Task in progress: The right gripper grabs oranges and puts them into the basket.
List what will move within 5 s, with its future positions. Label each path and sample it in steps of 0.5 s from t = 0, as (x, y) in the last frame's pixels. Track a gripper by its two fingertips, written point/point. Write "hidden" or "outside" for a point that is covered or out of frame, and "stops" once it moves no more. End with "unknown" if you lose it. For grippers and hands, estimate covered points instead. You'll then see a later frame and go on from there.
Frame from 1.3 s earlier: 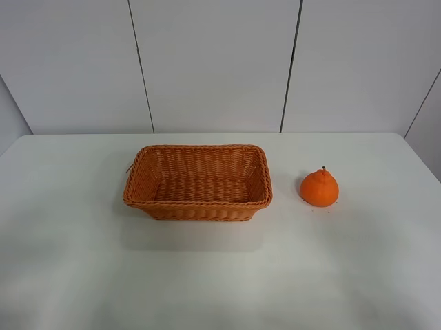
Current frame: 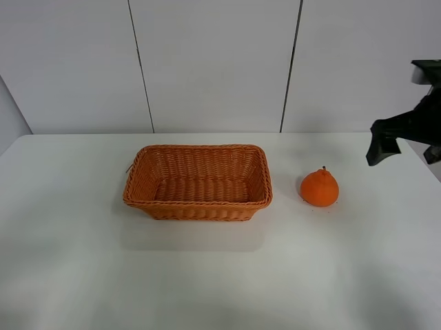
orange with a short stem: (319, 188) (319, 188) (319, 188) (311, 178) (295, 152) (278, 127) (251, 136) (217, 164) (197, 181) stops
black right gripper: (371, 165)/(430, 164) (325, 171)/(370, 167) (304, 188)/(344, 184) (295, 182)/(331, 177) (283, 154)/(312, 148) (270, 127)/(293, 118) (241, 135)/(266, 123) (201, 162)/(235, 147) (181, 147)/(222, 131) (242, 115)/(282, 106) (306, 108)/(346, 106)

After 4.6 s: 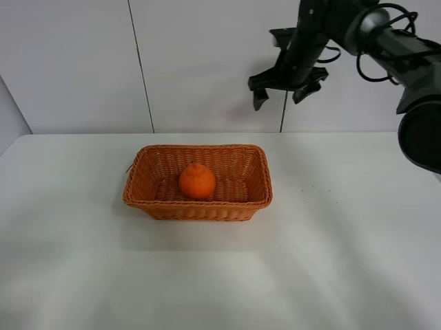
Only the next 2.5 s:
black right gripper: (256, 110)/(296, 103) (318, 107)/(359, 107) (352, 149)/(405, 148) (371, 173)/(431, 173) outside outside

